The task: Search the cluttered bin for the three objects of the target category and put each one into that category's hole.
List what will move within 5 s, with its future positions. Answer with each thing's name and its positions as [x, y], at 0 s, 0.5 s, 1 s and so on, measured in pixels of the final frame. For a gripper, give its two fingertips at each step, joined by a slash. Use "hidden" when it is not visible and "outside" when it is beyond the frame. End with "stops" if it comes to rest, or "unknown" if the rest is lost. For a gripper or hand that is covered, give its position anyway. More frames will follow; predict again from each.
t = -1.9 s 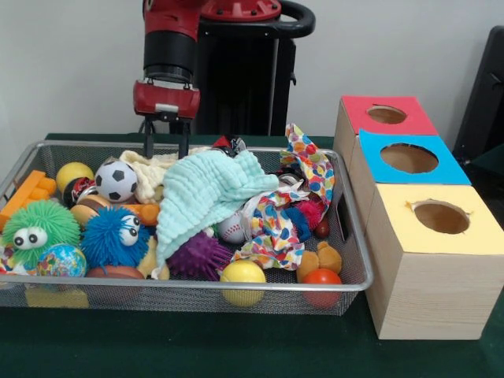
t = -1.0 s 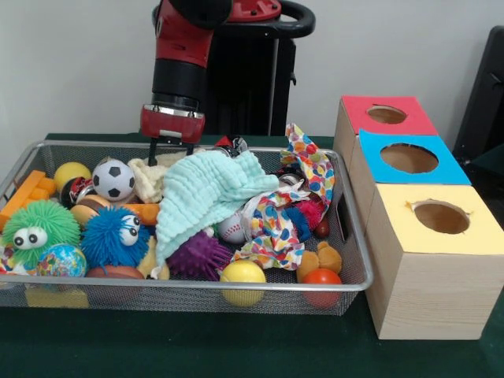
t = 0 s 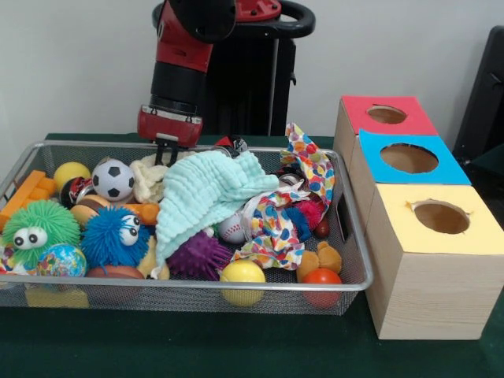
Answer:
pale yellow cloth: [159, 173] [158, 167] [145, 142] [110, 96] [96, 43] [106, 75] [97, 116] [101, 151] [116, 184] [117, 191] [117, 191]
gripper: [162, 182]/[162, 182] [167, 170]/[167, 170] [148, 121]/[148, 121] [112, 50]/[112, 50] outside [107, 44]/[107, 44] [93, 80]/[93, 80] [109, 120]/[109, 120] [137, 139]/[108, 131] [140, 138]/[112, 130] [148, 136]/[122, 129]

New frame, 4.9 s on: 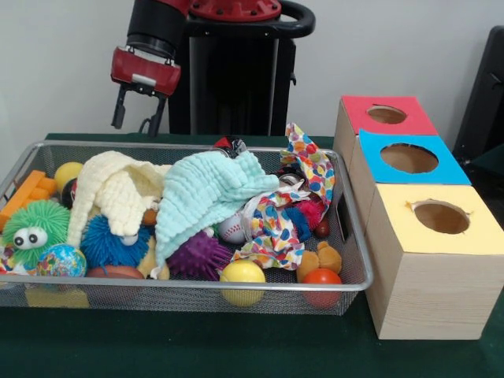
gripper: [146, 135]/[120, 128] [176, 132]/[152, 127] [214, 107]/[193, 101] [188, 91]/[164, 84] [189, 61]/[165, 58] [198, 76]/[174, 74] [184, 110]/[160, 105] [191, 131]/[166, 126] [217, 139]/[191, 137] [243, 143]/[216, 142] [262, 152]/[236, 153]

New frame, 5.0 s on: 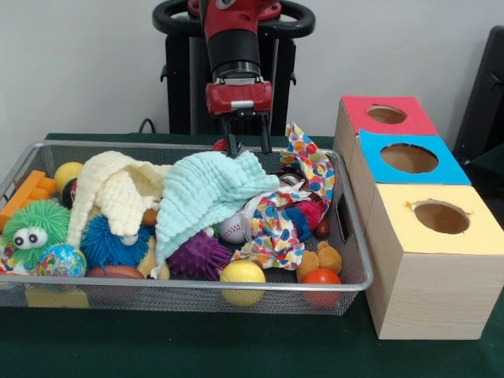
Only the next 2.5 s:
mint green cloth: [206, 194] [205, 196] [201, 200] [198, 202] stops
gripper: [262, 152]/[236, 153] [263, 171]/[237, 172] [262, 181]/[235, 182] [261, 186]/[234, 186] [254, 191]/[253, 191] [279, 192]/[252, 191]

